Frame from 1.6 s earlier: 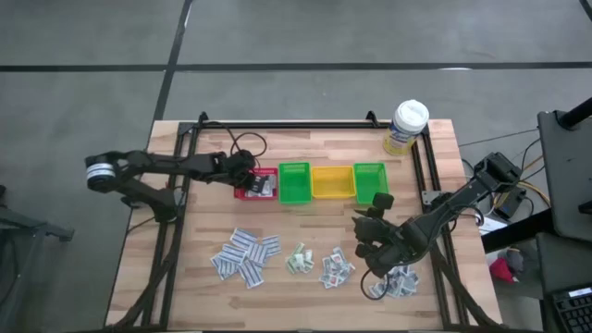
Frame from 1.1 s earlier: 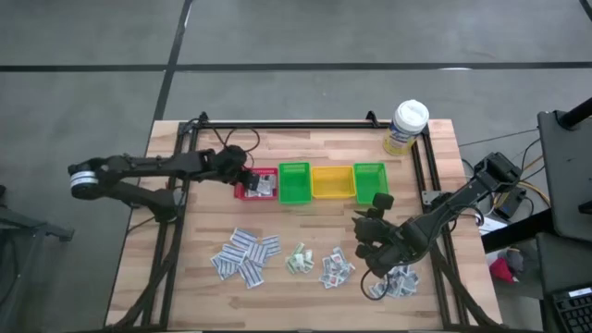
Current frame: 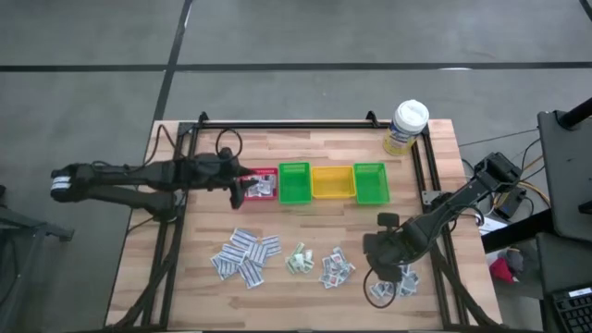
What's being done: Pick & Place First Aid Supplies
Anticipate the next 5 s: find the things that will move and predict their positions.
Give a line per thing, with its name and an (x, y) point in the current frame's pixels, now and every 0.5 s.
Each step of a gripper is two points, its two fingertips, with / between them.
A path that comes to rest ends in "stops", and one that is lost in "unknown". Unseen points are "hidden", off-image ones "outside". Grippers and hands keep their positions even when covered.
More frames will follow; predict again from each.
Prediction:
small white first aid packet: hidden hidden hidden (398, 275) (398, 275) (397, 274) (396, 274) (394, 273) (389, 269) (373, 250) (358, 231)
robot's left gripper: (256, 173)/(258, 181) (258, 179)/(260, 188) (258, 179)/(260, 188) (258, 179)/(260, 188) (258, 179)/(260, 188) (258, 179)/(260, 188) (258, 179)/(260, 188) (258, 179)/(260, 188) (258, 179)/(260, 188) (262, 179)/(264, 188) (282, 187)/(283, 196)
robot's right gripper: (378, 252)/(378, 248) (396, 260)/(397, 254) (408, 267)/(409, 260) (409, 269)/(410, 262) (409, 266)/(411, 260) (407, 267)/(410, 261) (409, 263)/(410, 261) (413, 250)/(413, 250) (409, 250)/(409, 250) (394, 245)/(394, 244) (366, 226)/(366, 226)

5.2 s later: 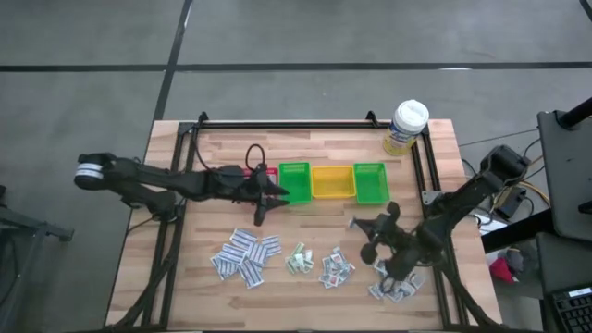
small white first aid packet: (352, 223) (338, 214) (324, 205) (314, 199) (310, 199) (307, 195) (290, 187) (269, 178) (266, 180) (263, 183) (262, 184)
robot's left gripper: (289, 194)/(289, 203) (300, 202)/(300, 212) (310, 201)/(310, 210) (311, 196)/(311, 205) (311, 197)/(311, 202) (310, 200)/(310, 200) (290, 182)/(290, 182) (264, 175)/(264, 175) (262, 181)/(262, 181) (259, 180)/(259, 180) (259, 186)/(259, 186)
robot's right gripper: (355, 220)/(355, 220) (339, 202)/(339, 202) (329, 196)/(329, 196) (317, 199)/(317, 199) (315, 201)/(315, 201) (315, 201)/(315, 201) (318, 202)/(321, 200) (321, 216)/(323, 213) (342, 228)/(343, 222) (349, 225)/(349, 222) (349, 226)/(349, 222)

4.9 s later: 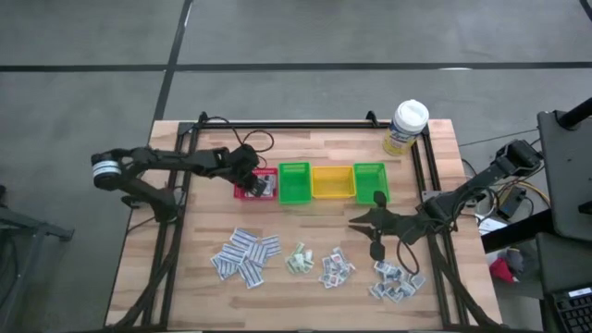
robot's left gripper: (259, 186)/(259, 186) (260, 184)/(261, 184) (256, 181)/(262, 185) (254, 171)/(259, 174) (252, 173)/(255, 181) (256, 184)/(257, 192) stops
robot's right gripper: (349, 226)/(349, 222) (349, 226)/(349, 222) (349, 227)/(349, 224) (349, 228)/(349, 224) (354, 246)/(353, 243) (379, 255)/(379, 252) (390, 262)/(390, 259) (394, 267)/(395, 261) (392, 268)/(396, 259) (389, 270)/(393, 261) (387, 268)/(391, 260)

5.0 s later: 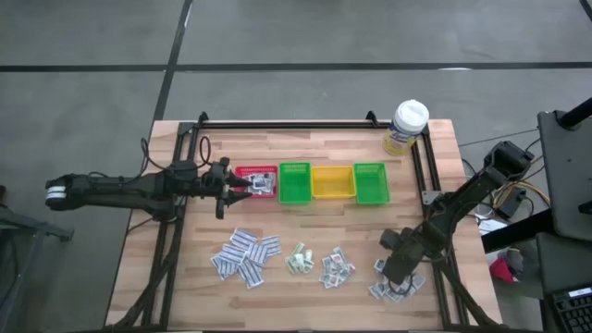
robot's right gripper: (387, 268)/(391, 260) (387, 265)/(389, 261) (387, 267)/(389, 264) (387, 269)/(390, 263) (388, 268)/(390, 265) (388, 266)/(388, 266) (387, 256)/(387, 256) stops

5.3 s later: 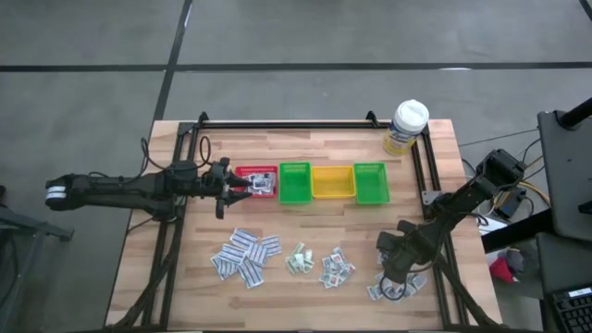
small white first aid packet: (383, 257) (383, 257) (385, 255) (387, 254) (387, 254) (387, 253) (387, 254) (387, 254) (387, 254) (387, 254) (364, 242)
robot's right gripper: (391, 257)/(392, 254) (391, 256)/(392, 254) (394, 253)/(394, 253) (396, 251)/(396, 251) (395, 253)/(396, 250) (397, 252)/(398, 245) (395, 252)/(396, 249) (396, 250)/(396, 250) (399, 252)/(399, 252) (406, 252)/(406, 252) (368, 239)/(368, 239)

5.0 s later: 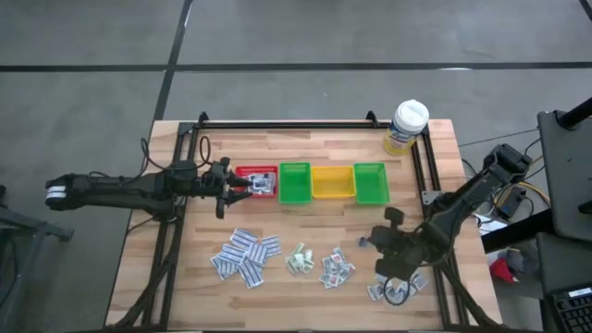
small white first aid packet: (364, 242) (332, 216) (305, 196) (292, 188) (287, 187) (285, 187) (281, 183) (273, 176) (265, 176) stops
robot's left gripper: (253, 184)/(253, 193) (260, 182)/(260, 191) (270, 189)/(269, 199) (279, 191)/(279, 201) (281, 187)/(282, 197) (281, 184)/(282, 191) (280, 185)/(280, 185) (271, 178)/(271, 178) (262, 178)/(262, 178) stops
robot's right gripper: (368, 239)/(368, 239) (336, 208)/(336, 208) (308, 194)/(308, 194) (297, 186)/(297, 186) (296, 185)/(296, 185) (291, 187)/(291, 187) (298, 191)/(298, 191) (327, 188)/(328, 185) (350, 193)/(352, 191) (374, 204)/(375, 202) (379, 205)/(380, 202)

